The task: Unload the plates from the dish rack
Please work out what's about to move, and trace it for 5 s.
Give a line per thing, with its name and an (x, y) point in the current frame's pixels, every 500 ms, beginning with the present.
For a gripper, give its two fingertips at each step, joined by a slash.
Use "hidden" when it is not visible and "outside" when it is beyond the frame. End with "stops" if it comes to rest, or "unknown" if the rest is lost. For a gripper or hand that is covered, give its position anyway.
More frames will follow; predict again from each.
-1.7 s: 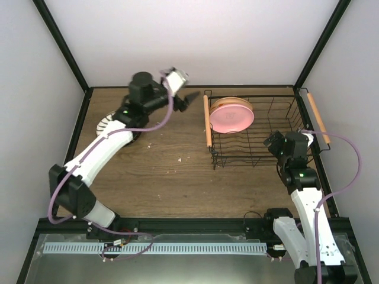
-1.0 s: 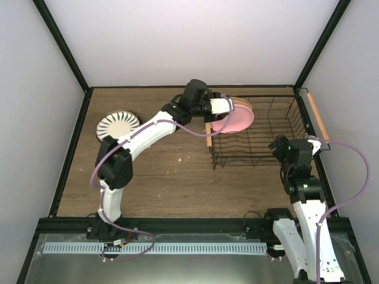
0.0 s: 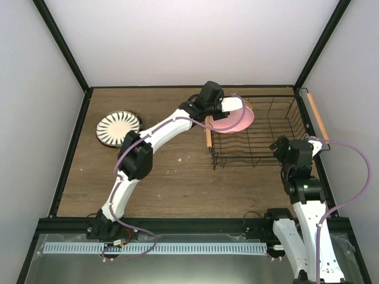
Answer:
pink plate: (232, 118) (235, 112) (199, 63) (121, 40) (118, 100) (118, 120) (118, 124) stops
robot's left gripper: (229, 103)/(230, 105) (233, 98)/(234, 100) (216, 45)/(218, 47) (82, 60)/(84, 59) (102, 122)/(103, 121) (104, 130)/(105, 128) (101, 135)/(104, 128) (85, 133)/(95, 118) (131, 64)/(148, 63) (219, 84)/(226, 99) (231, 94)/(234, 107)
robot's right gripper: (280, 137)/(298, 155) (280, 137)/(297, 154) (277, 137)/(294, 154) (273, 136)/(290, 152) (271, 135)/(288, 151) (271, 135)/(288, 151) (272, 134)/(288, 150) (273, 136)/(289, 152) (272, 136)/(288, 152) (277, 139)/(293, 155) (279, 139)/(296, 156)

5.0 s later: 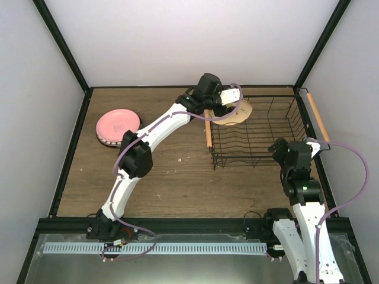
beige plate with bird pattern: (230, 111) (230, 111) (234, 111) (237, 111) (223, 96) (182, 53) (133, 30) (108, 91) (120, 114) (120, 120) (119, 123)
robot's left gripper: (230, 94)/(234, 107) (228, 95)/(231, 104) (231, 97)/(231, 99) (232, 98)/(232, 100) (235, 102)/(235, 104) (234, 61)/(235, 62) (94, 22)/(96, 22) (98, 111)/(99, 111) (105, 119)/(105, 118) (104, 126)/(105, 125) (101, 134)/(109, 117)
robot's right gripper: (279, 139)/(296, 156) (281, 140)/(298, 157) (281, 140)/(298, 157) (280, 140)/(298, 157) (281, 141)/(298, 158) (280, 141)/(298, 158) (277, 141)/(295, 158) (269, 135)/(286, 150) stops

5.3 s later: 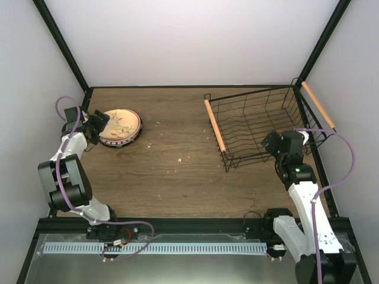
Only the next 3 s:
robot's left gripper: (99, 133)/(109, 116) (95, 127)/(107, 112) (97, 131)/(109, 115) (98, 132)/(110, 117) (96, 140)/(108, 125) (94, 137)/(106, 120) (97, 129)/(108, 114)

